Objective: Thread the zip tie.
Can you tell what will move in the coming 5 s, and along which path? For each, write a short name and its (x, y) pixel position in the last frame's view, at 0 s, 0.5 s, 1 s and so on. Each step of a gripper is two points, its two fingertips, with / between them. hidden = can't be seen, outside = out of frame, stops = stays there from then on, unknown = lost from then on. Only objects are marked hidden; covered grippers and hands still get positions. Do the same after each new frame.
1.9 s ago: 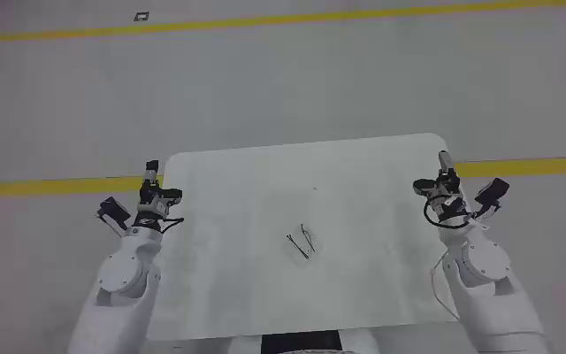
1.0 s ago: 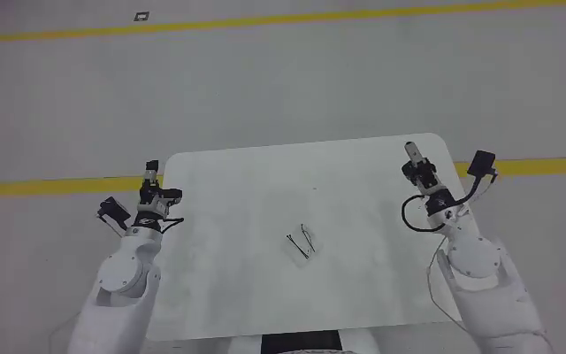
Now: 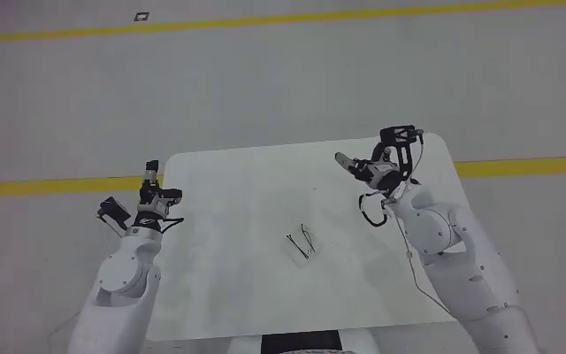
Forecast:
robot's right gripper: (334, 156)/(377, 151) (320, 166)/(364, 151) (302, 200)/(343, 172) (300, 244)/(331, 208) (294, 249)/(325, 214) (283, 249)/(319, 223) (278, 264)/(310, 231) (274, 266)/(306, 234) (274, 265)/(306, 233) (276, 262)/(308, 230) (289, 251)/(300, 241)

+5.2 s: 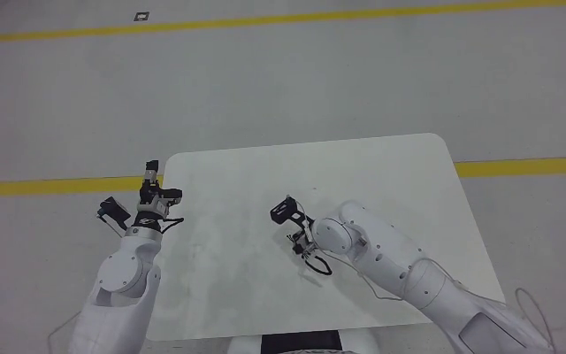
black zip tie: (298, 247) (298, 247) (297, 246) (296, 245) (295, 243) (282, 242) (268, 232) (258, 218) (265, 190) (271, 166) (275, 161)
robot's right gripper: (296, 245)/(296, 245) (292, 245)/(297, 241) (292, 243)/(295, 241) (293, 242)/(294, 242) (293, 239)/(293, 239) (283, 237)/(284, 237) (266, 230)/(266, 230) (256, 211)/(257, 212) (261, 184)/(261, 184) (270, 162)/(270, 163) (284, 145)/(284, 146)

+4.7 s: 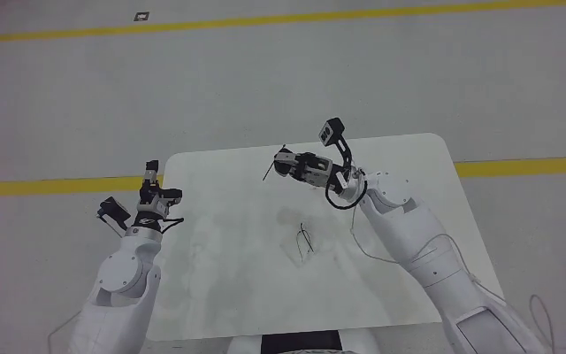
black zip tie: (273, 163) (277, 160) (281, 157) (282, 154) (283, 151) (282, 147) (281, 148) (281, 153) (279, 158) (278, 162) (276, 162)
robot's left gripper: (173, 192)/(152, 162) (174, 191)/(153, 161) (201, 192)/(188, 167) (193, 172)/(214, 174) (201, 166)/(238, 182) (209, 157)/(254, 192) (220, 162)/(262, 200) (231, 148)/(263, 196) (237, 148)/(265, 198) (247, 149)/(267, 197) (256, 160)/(266, 188)
robot's right gripper: (274, 156)/(274, 156) (284, 146)/(283, 146) (282, 152)/(282, 152) (283, 150)/(283, 150) (284, 150)/(284, 150) (285, 144)/(285, 144) (282, 141)/(282, 142) (282, 151)/(282, 152) (279, 153)/(279, 153) (278, 158)/(278, 158) (277, 158)/(278, 158)

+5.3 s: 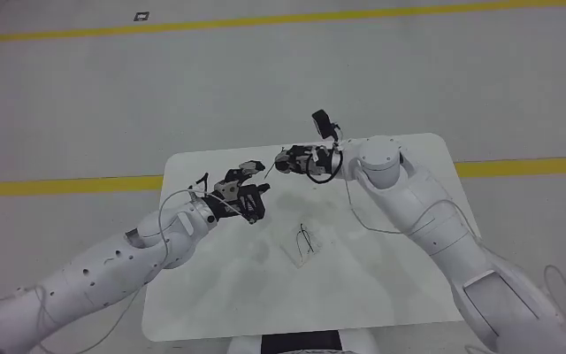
black zip tie: (274, 163) (270, 166) (268, 167) (266, 167) (267, 166) (264, 163) (250, 151) (241, 151) (241, 152) (235, 138) (217, 134)
robot's left gripper: (257, 159)/(267, 186) (259, 160)/(267, 180) (262, 162)/(267, 174) (265, 167)/(265, 167) (266, 166)/(266, 166) (266, 167)/(266, 167) (249, 148)/(249, 149) (238, 149)/(239, 150) (242, 153)/(243, 153) (229, 136)/(230, 136) (217, 126)/(217, 126)
robot's right gripper: (275, 158)/(275, 159) (270, 162)/(270, 162) (268, 163)/(269, 164) (267, 161)/(267, 162) (268, 160)/(269, 161) (267, 137)/(283, 170) (286, 127)/(299, 159) stops

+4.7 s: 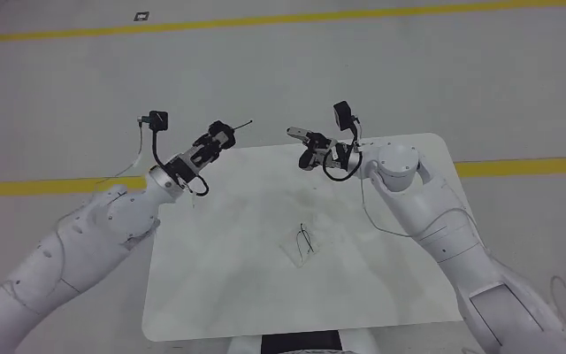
black zip tie: (232, 130) (208, 137) (205, 150) (211, 167) (216, 167) (221, 168) (226, 173) stops
robot's left gripper: (230, 128)/(230, 128) (205, 137)/(205, 137) (202, 150)/(202, 150) (209, 167)/(209, 166) (216, 167)/(215, 166) (217, 166)/(217, 166) (225, 175)/(225, 174) stops
robot's right gripper: (289, 128)/(302, 160) (289, 128)/(302, 160) (289, 128)/(302, 160) (289, 128)/(302, 160) (279, 137)/(287, 170) (264, 143)/(273, 174) (256, 153)/(257, 186) (257, 153)/(256, 184) (251, 159)/(253, 180) (246, 167)/(248, 175) (246, 169)/(248, 174)

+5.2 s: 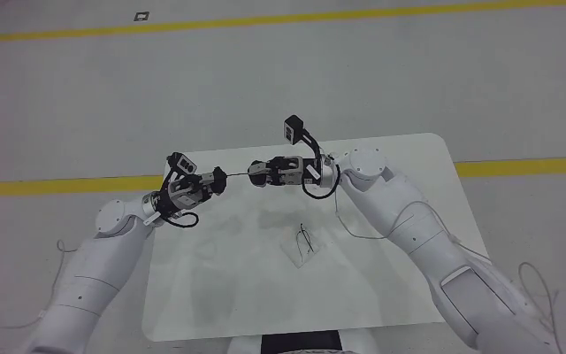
black zip tie: (228, 175) (228, 175) (228, 175) (228, 175) (228, 175) (228, 175) (231, 175) (252, 175) (253, 179) (241, 188) (229, 195)
robot's left gripper: (226, 175)/(225, 175) (226, 175)/(225, 175) (226, 175)/(225, 175) (226, 175)/(225, 175) (226, 175)/(225, 175) (226, 175)/(225, 175) (226, 175)/(225, 175) (225, 191)/(196, 164) (219, 202)/(188, 172) (230, 209)/(197, 180) (235, 209)/(204, 179)
robot's right gripper: (247, 171)/(247, 172) (249, 171)/(249, 171) (247, 165)/(251, 180) (246, 168)/(249, 177) (246, 171)/(248, 177) (244, 173)/(245, 176) (245, 175)/(246, 175) (264, 174)/(264, 174) (269, 175)/(269, 176) (253, 188)/(253, 188) (245, 194)/(245, 194)

